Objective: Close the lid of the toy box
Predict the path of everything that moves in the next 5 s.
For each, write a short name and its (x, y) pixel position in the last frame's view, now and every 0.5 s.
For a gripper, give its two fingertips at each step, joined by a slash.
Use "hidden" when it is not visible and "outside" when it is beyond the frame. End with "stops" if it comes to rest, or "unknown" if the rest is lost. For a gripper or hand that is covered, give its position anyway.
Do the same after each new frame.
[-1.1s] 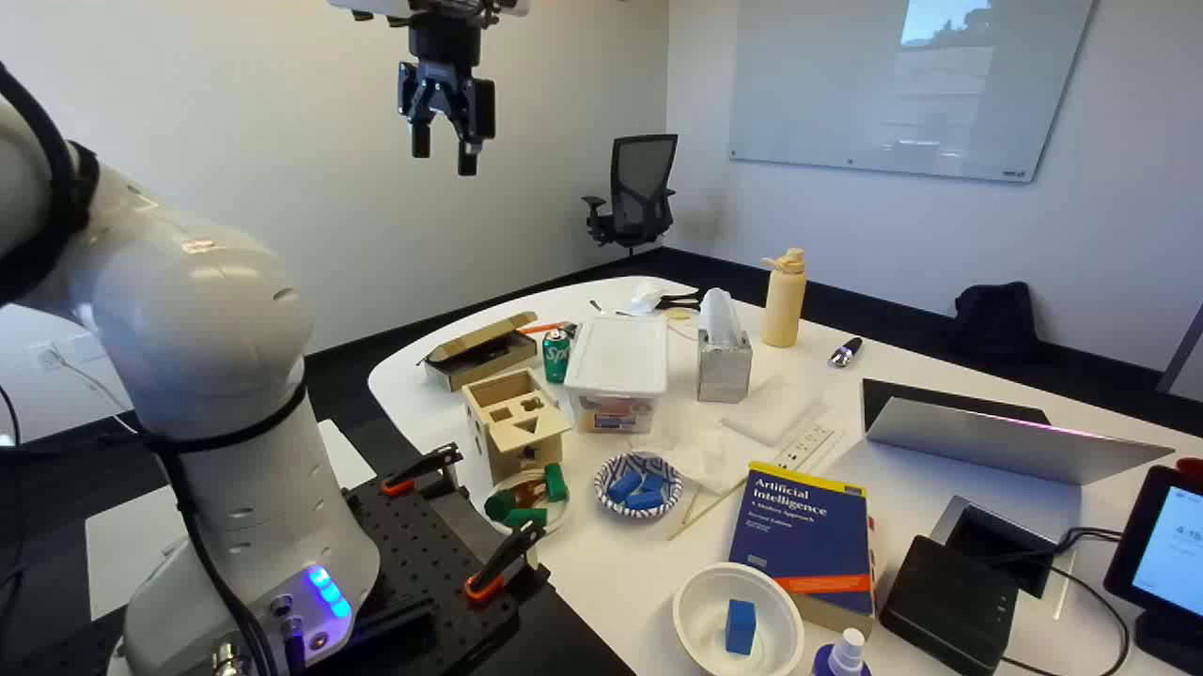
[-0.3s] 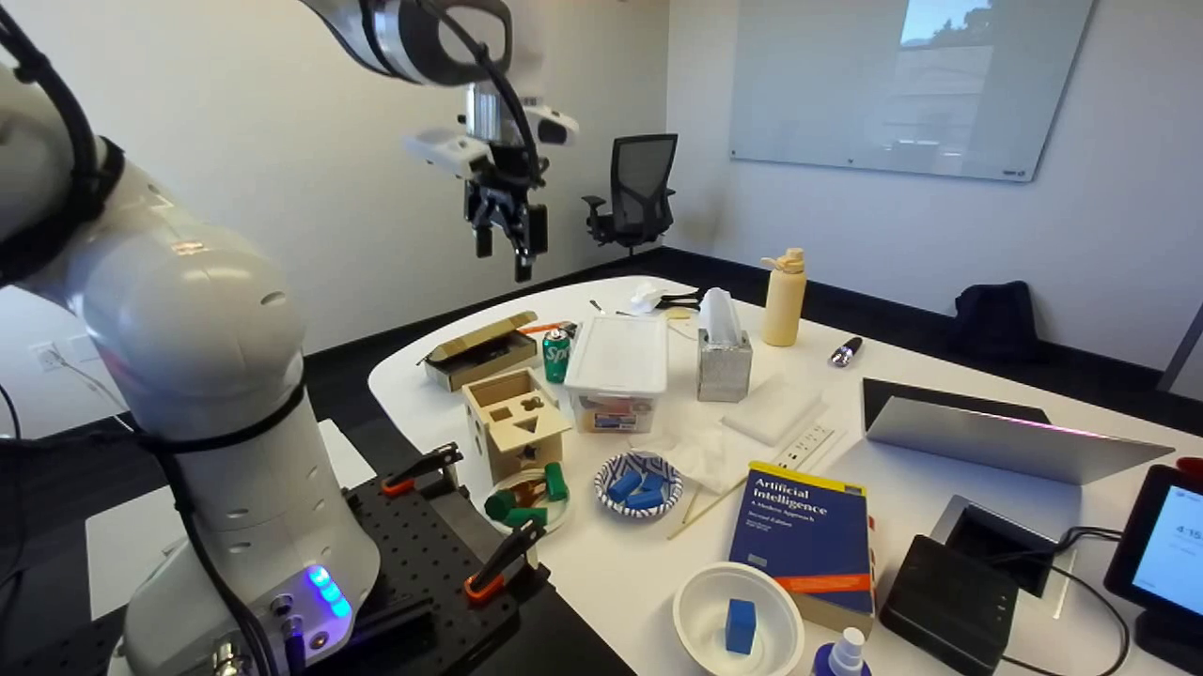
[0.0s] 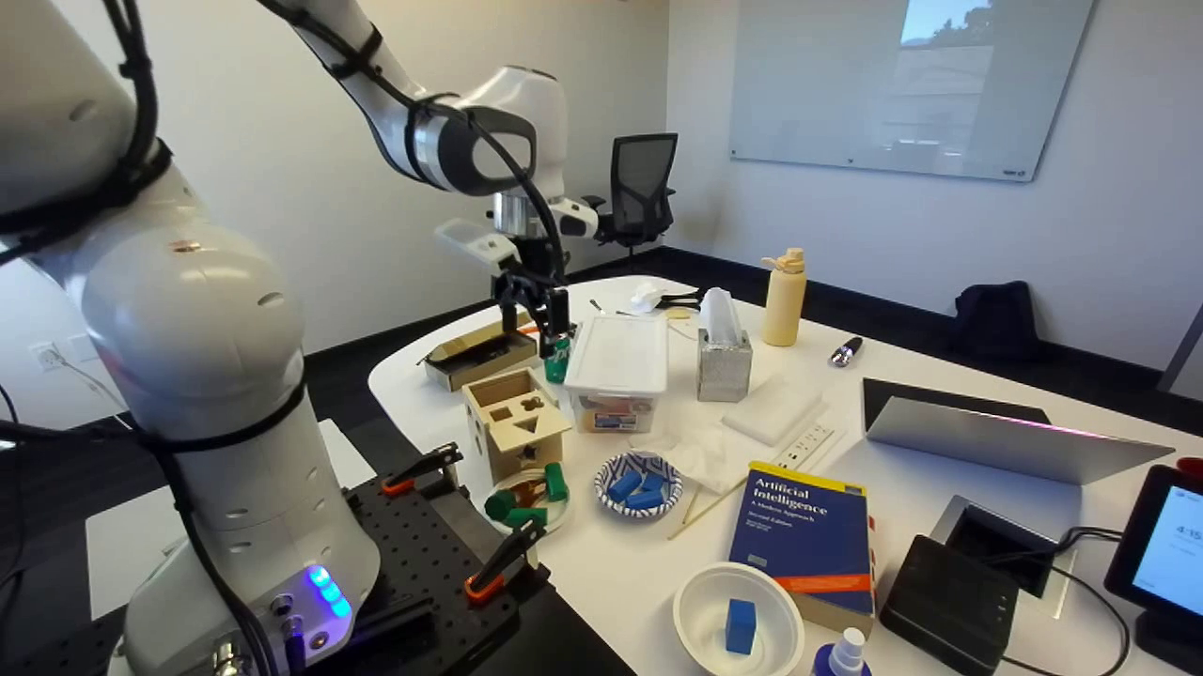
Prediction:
wooden lid with shape holes: (524, 419) (524, 419) (524, 418) (523, 418) (523, 417) (519, 412) (516, 406) (511, 400) (506, 393) stops
gripper: (546, 353)/(511, 330) (576, 446)/(543, 419) (575, 494)/(545, 463) (559, 499)/(532, 466) (560, 494)/(532, 460) (558, 481)/(530, 447) (555, 472)/(527, 439) (553, 464)/(525, 433) (553, 455)/(524, 424) (554, 452)/(524, 422) (557, 444)/(526, 415)

